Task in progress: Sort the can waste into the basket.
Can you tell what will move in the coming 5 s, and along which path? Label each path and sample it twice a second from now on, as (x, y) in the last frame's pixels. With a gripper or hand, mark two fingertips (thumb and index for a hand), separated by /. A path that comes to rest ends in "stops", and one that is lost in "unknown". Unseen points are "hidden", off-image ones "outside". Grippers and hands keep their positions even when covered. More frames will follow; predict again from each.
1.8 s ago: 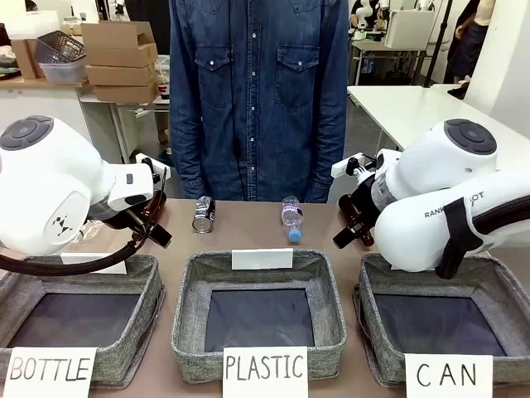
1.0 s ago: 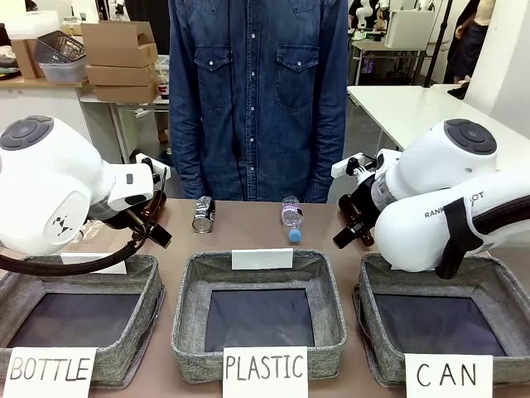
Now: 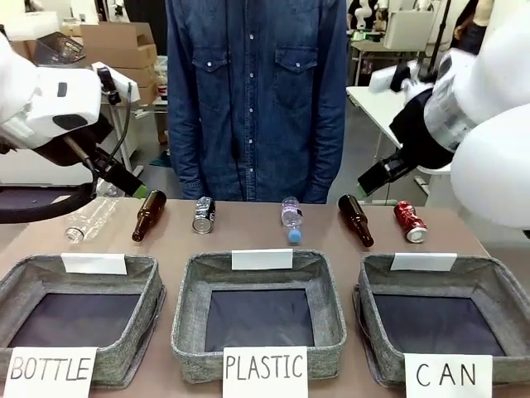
brown glass bottle: (150, 214) (150, 214) (150, 214) (152, 212) (170, 179) hidden (137, 129) (96, 253) (61, 317) (46, 318) (46, 318)
hand on the left: outside outside outside outside (186, 179)/(157, 186) outside (163, 149)/(121, 164) (115, 251)/(79, 273) (141, 249)/(119, 263) (190, 196)/(179, 199) outside
hand on the right: outside outside outside outside outside outside outside (306, 201)/(312, 206) outside outside (292, 205)/(298, 211)
robot's left gripper: (141, 194)/(113, 170) (72, 184)/(88, 185) (9, 85)/(56, 130) stops
robot's right gripper: (398, 174)/(361, 190) (411, 170)/(393, 148) (463, 116)/(478, 57) (465, 118)/(479, 59) (475, 137)/(464, 94) outside/(505, 136) outside/(499, 137) (478, 167)/(441, 163) (455, 186)/(422, 182) (434, 202)/(403, 199) (427, 214)/(397, 213)

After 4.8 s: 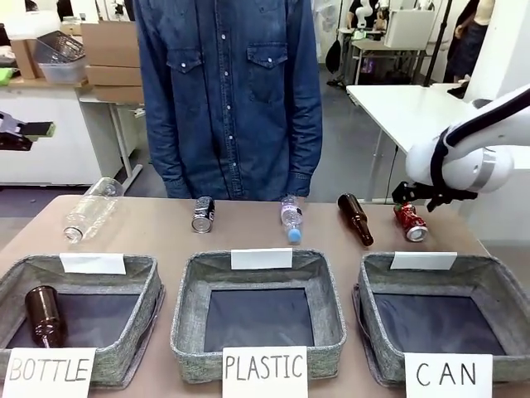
brown glass bottle: (355, 218) (355, 218) (355, 218) (346, 209) (308, 143) hidden hidden hidden (108, 222) (94, 279) (86, 313)
dented red can: (410, 221) (410, 221) (413, 221) (415, 220) (439, 199) (474, 193) (495, 219) (483, 237) (461, 283) (468, 310) (473, 327)
hand on the left: outside outside outside outside outside (207, 197)/(200, 205) outside outside (141, 198)/(107, 208) (159, 176)/(144, 184) (170, 163)/(166, 170)
hand on the right: (290, 205)/(296, 211) (294, 205)/(301, 211) (301, 187)/(311, 189) (324, 202)/(349, 201) (281, 86)/(298, 100) (266, 0)/(278, 0) (268, 30)/(276, 34) (289, 153)/(296, 163) (304, 201)/(311, 206) (299, 202)/(306, 208) (293, 203)/(300, 209)
robot's right gripper: (429, 211)/(399, 209) (416, 217)/(400, 216) (410, 219)/(402, 219) (415, 219)/(400, 218) (431, 199)/(416, 198) (474, 181)/(460, 177) (483, 211)/(470, 213) (494, 206)/(471, 209) (493, 207)/(470, 211) (495, 208)/(470, 211) (470, 194)/(461, 169)

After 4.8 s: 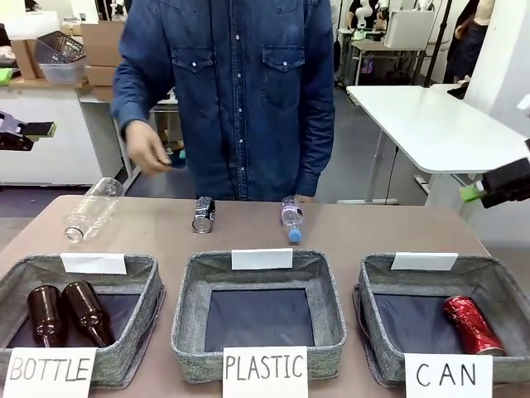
large clear plastic bottle: (94, 210) (94, 210) (94, 210) (94, 210) (94, 210) (90, 212) hidden hidden (265, 199) (259, 279) (256, 318)
hand on the left: (170, 163)/(166, 170) outside outside (200, 200)/(193, 208) (180, 147)/(169, 160) (114, 207)/(73, 207) outside outside (251, 187)/(229, 236) (255, 274)/(230, 303) (237, 283)/(217, 298)
robot's left gripper: (9, 82)/(52, 128) (9, 82)/(52, 129) (9, 82)/(52, 129) (9, 82)/(52, 129) (9, 82)/(52, 129) (56, 111)/(81, 153) outside outside outside outside outside/(12, 120)
robot's right gripper: (481, 203)/(462, 194) (462, 151)/(477, 110) (459, 159)/(468, 119) stops

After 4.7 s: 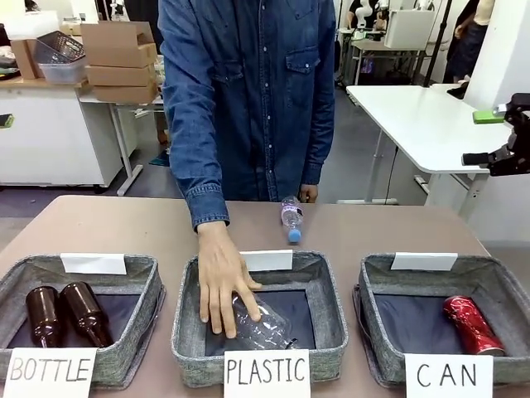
black and silver can: hidden hidden (204, 215) (203, 215) (202, 215) (201, 215) (199, 215) (180, 217) (150, 220) (119, 223) (156, 237)
small plastic bottle with blue cap: (291, 218) (291, 218) (291, 218) (291, 218) (291, 218) (291, 218) hidden hidden hidden (291, 307) (291, 307)
hand on the left: (257, 318)/(231, 336) (223, 259)/(207, 272) (190, 200)/(184, 208) outside outside outside outside outside outside outside outside
hand on the right: (303, 199)/(310, 203) (292, 201)/(300, 206) (282, 202)/(290, 208) (279, 202)/(297, 212) (277, 201)/(304, 215) (276, 201)/(308, 217) outside outside outside (278, 173)/(282, 180) outside
robot's left gripper: outside/(11, 120) (4, 79)/(37, 128) (160, 161)/(139, 183) (195, 205)/(165, 215) (203, 211)/(172, 217) (206, 217)/(184, 219) (205, 216)/(189, 217) (203, 215)/(191, 217) (186, 215)/(173, 217) (135, 199)/(129, 205) (97, 271)/(102, 266)

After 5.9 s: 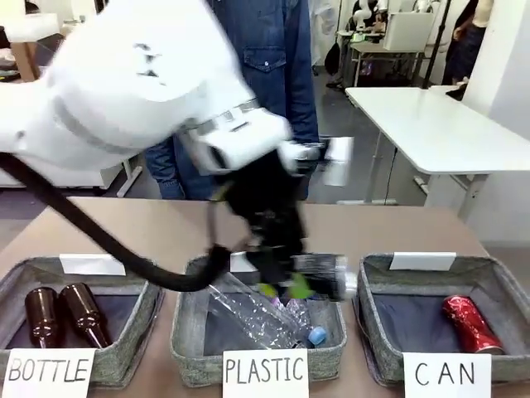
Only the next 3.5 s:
black and silver can: (303, 276) (381, 269) (416, 281) (419, 279) (425, 322) (426, 331) stops
robot's left gripper: (302, 293)/(308, 274) (378, 278)/(381, 261) (415, 290)/(414, 278) (419, 289)/(416, 267) (418, 287)/(415, 259) (368, 246)/(362, 227) (204, 150)/(194, 154) (91, 147)/(88, 170)
robot's right gripper: outside outside outside outside outside outside (495, 189)/(492, 157) (390, 165)/(395, 122)

